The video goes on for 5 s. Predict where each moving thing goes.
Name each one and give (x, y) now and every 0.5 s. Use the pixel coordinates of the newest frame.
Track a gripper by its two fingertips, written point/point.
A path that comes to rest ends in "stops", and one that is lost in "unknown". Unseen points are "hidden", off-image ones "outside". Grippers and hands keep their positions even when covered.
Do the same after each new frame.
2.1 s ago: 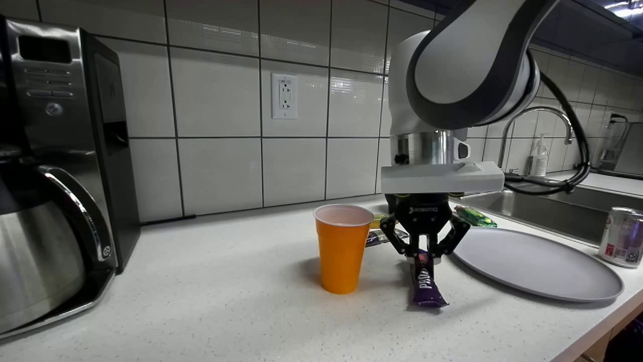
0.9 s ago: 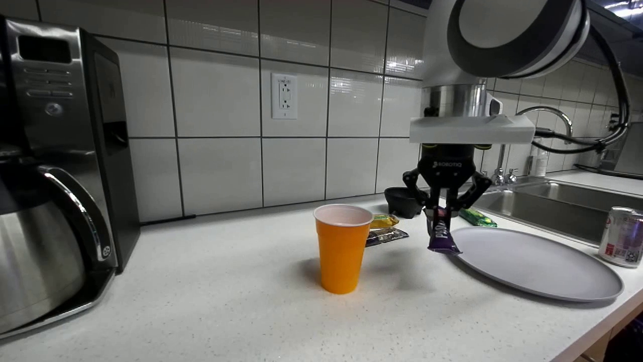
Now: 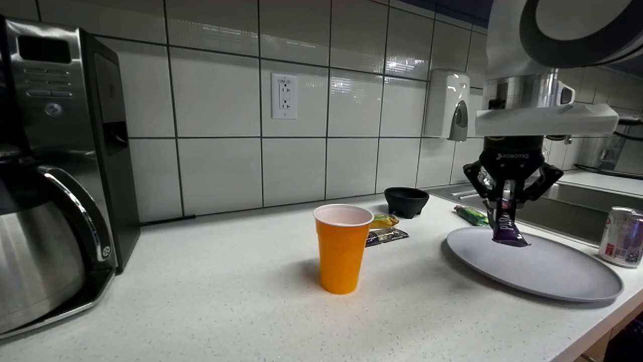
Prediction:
purple snack bar: (506, 223) (547, 222) (568, 229) (575, 245) (573, 260) (571, 268) stops
gripper: (508, 222)/(498, 221) (550, 217)/(539, 217) (571, 226)/(560, 225) (577, 242)/(566, 241) (576, 260)/(565, 260) (585, 258)/(552, 257) (588, 222)/(531, 222) (580, 202)/(529, 203) (580, 204)/(529, 205) (577, 205)/(529, 206) (568, 198)/(525, 197)

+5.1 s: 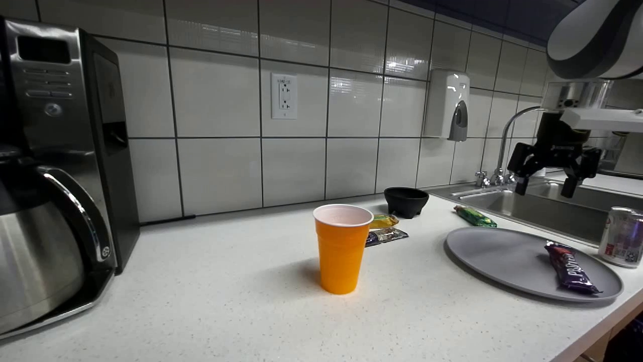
green snack bar: (474, 216) (474, 216) (474, 216) (474, 216) (474, 216) (476, 216) (478, 207) (484, 201) (488, 202) (495, 205) (510, 212)
gripper: (564, 196)/(523, 195) (545, 200)/(508, 199) (523, 207)/(489, 206) (505, 212)/(473, 212) (494, 215)/(464, 215) (484, 219)/(470, 219) (484, 210)/(472, 209) (490, 202)/(477, 202) (495, 203)/(481, 202) (499, 206)/(483, 205) (516, 213)/(498, 212)

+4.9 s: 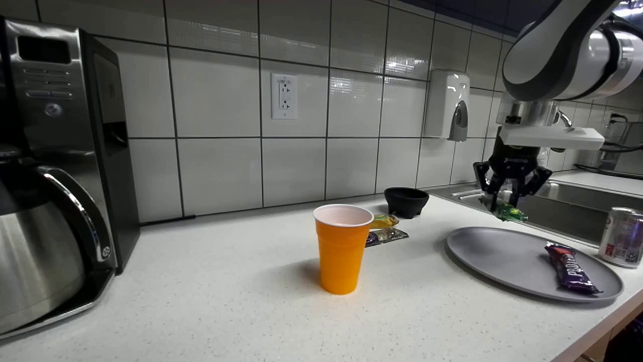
green snack bar: (504, 209) (525, 222) (537, 236) (538, 240) (538, 244) (537, 250) (537, 258) stops
gripper: (510, 211)/(493, 210) (532, 224)/(513, 223) (546, 238)/(525, 237) (548, 242)/(526, 240) (546, 245)/(524, 242) (552, 247)/(519, 242) (563, 241)/(508, 235) (545, 224)/(494, 219) (511, 212)/(463, 207) (484, 211)/(440, 206) (482, 211)/(438, 206)

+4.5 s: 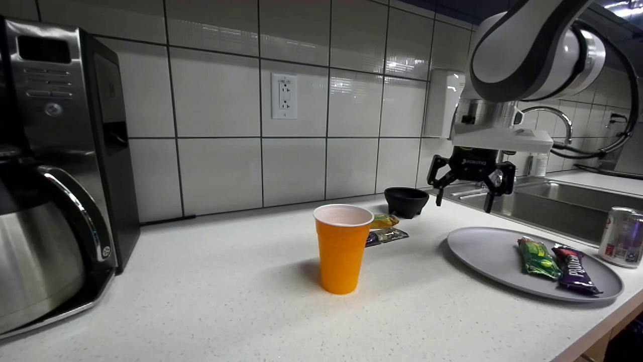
gripper: (485, 211)/(440, 206) (482, 211)/(438, 206) (483, 214)/(439, 208) (476, 219)/(432, 210) (446, 224)/(404, 214) (415, 228)/(376, 218) (399, 228)/(360, 219) (396, 238)/(359, 229) (393, 247)/(358, 237) (379, 243)/(363, 238) (379, 243)/(366, 239)

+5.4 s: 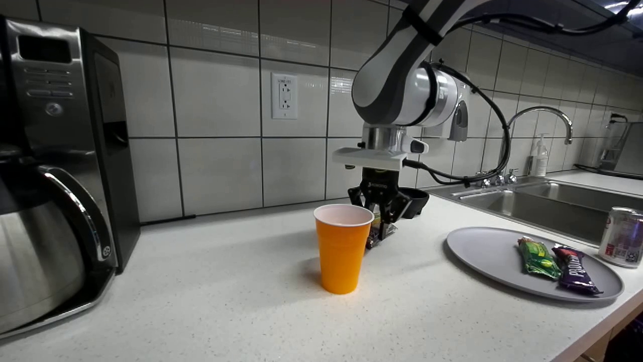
dark blue and silver snack bar: (375, 236) (396, 233) (430, 229) (464, 231) (483, 237) (493, 246) (500, 253) (504, 259) stops
gripper: (381, 239)/(369, 236) (403, 239)/(388, 236) (439, 232)/(424, 231) (474, 235)/(458, 233) (494, 241)/(477, 239) (504, 251)/(486, 249) (512, 255)/(493, 254) (524, 244)/(477, 242) (505, 224)/(455, 220) (477, 215)/(432, 208) (446, 216)/(407, 208)

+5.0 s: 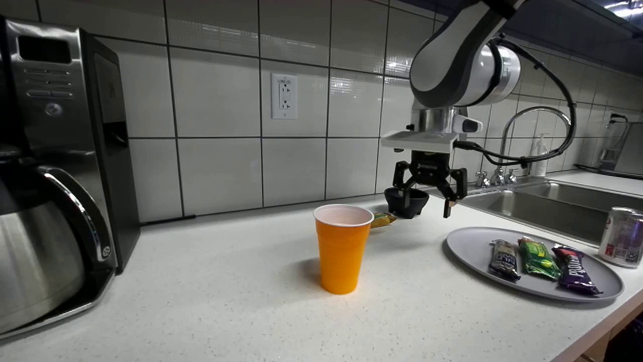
yellow snack bar: (376, 220) (376, 220) (376, 220) (376, 220) (376, 220) (375, 220) (373, 219) (374, 214) (384, 204) (407, 205) (439, 211)
gripper: (446, 216)/(407, 208) (419, 219)/(385, 210) (404, 218)/(373, 210) (394, 223)/(366, 216) (389, 226)/(361, 218) (385, 224)/(358, 218) (377, 227)/(364, 224) (377, 222)/(364, 219) (389, 208)/(374, 206) (412, 212)/(395, 209) (447, 218)/(428, 216)

